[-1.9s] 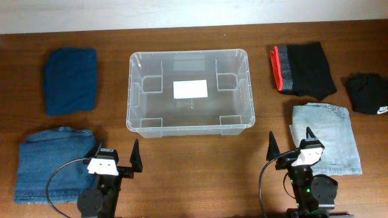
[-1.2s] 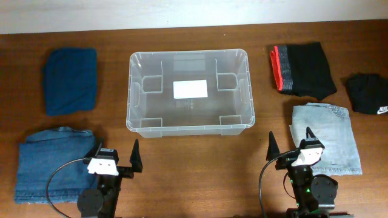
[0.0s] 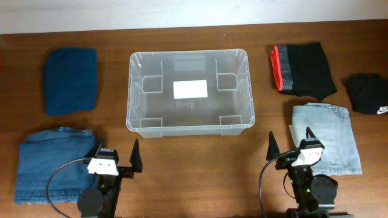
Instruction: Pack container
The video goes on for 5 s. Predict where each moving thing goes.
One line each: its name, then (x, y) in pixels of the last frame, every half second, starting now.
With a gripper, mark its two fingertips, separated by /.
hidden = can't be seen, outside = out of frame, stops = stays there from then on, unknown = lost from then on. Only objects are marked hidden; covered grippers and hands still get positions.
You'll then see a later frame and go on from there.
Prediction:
left gripper: (101, 140)/(137, 139) (101, 140)/(137, 139) (101, 140)/(137, 139) (101, 140)/(137, 139) (101, 139)/(136, 138) (90, 120)/(128, 119) (80, 101)/(119, 100) (72, 92)/(111, 90) (66, 85)/(103, 83) (63, 82)/(98, 81) (62, 93)/(98, 91)

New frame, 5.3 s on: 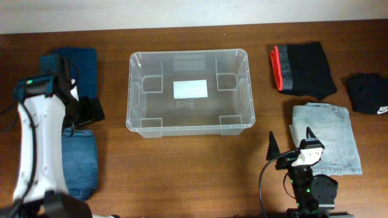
left gripper: (61, 100)/(98, 98) (48, 119)/(90, 113) (57, 147)/(94, 140) (65, 121)/(102, 115) (59, 105)/(94, 94) (52, 67)/(88, 58) (63, 61)/(99, 57) (79, 64)/(113, 65) (79, 71)/(113, 74) (79, 70)/(113, 73) (78, 69)/(114, 71)

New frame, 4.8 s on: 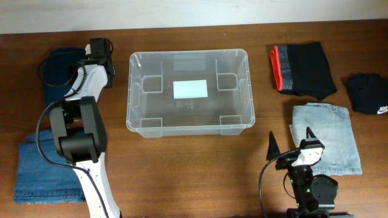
dark teal folded cloth: (70, 81) (70, 81) (66, 80) (66, 79) (67, 78) (73, 73) (91, 69) (126, 65) (161, 62) (175, 81) (201, 87)
left gripper: (79, 69)/(113, 71) (76, 68)/(115, 70) (75, 69)/(105, 70) (83, 69)/(100, 70) (87, 68)/(95, 68) (81, 62)/(89, 62) (90, 58)/(97, 59) (121, 58)/(128, 59) (152, 57)/(159, 59) (171, 65)/(178, 68) (201, 75)/(207, 79)

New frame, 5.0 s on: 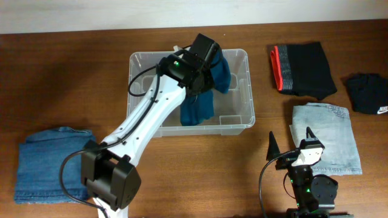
dark teal folded cloth: (201, 87) (184, 89) (189, 92) (194, 94) (198, 95) (202, 96) (203, 96) (208, 96) (212, 95) stops
left gripper: (201, 75)/(207, 79) (187, 74)/(193, 78) (197, 79)/(203, 83) (205, 82)/(216, 88) (211, 82)/(228, 92) (189, 75)/(209, 84) (181, 82)/(196, 87) (187, 82)/(202, 87) (191, 83)/(204, 87) (181, 79)/(195, 82) (144, 56)/(161, 58)

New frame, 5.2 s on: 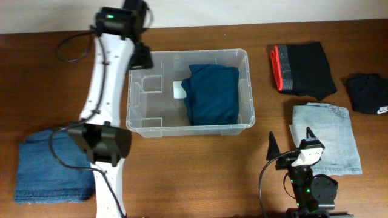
folded dark blue jeans: (57, 166) (57, 166) (57, 166) (57, 166) (57, 166) (57, 166) (57, 166) (57, 166) (59, 150) (61, 130) (61, 130)
left gripper: (129, 47)/(148, 48) (56, 56)/(74, 50) (3, 78)/(16, 70) (27, 121)/(43, 121) (39, 148)/(58, 151) (41, 167)/(60, 166) (39, 172)/(57, 171) (36, 174)/(53, 172) (44, 155)/(58, 155) (55, 131)/(65, 134) (53, 133)/(67, 137)

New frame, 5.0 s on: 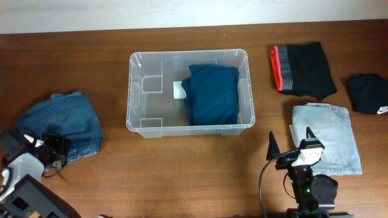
folded dark blue jeans: (61, 130) (58, 128) (56, 125) (56, 125) (56, 124) (56, 124) (56, 124) (56, 124) (56, 122) (56, 118) (57, 115)
left gripper: (53, 133)/(67, 137) (48, 131)/(58, 134) (49, 119)/(57, 122) (44, 113)/(56, 113) (42, 117)/(59, 117) (44, 128)/(66, 129) (45, 142)/(64, 141) (44, 136)/(60, 133) (46, 136)/(59, 134) (50, 137)/(59, 136) (52, 137)/(59, 135)

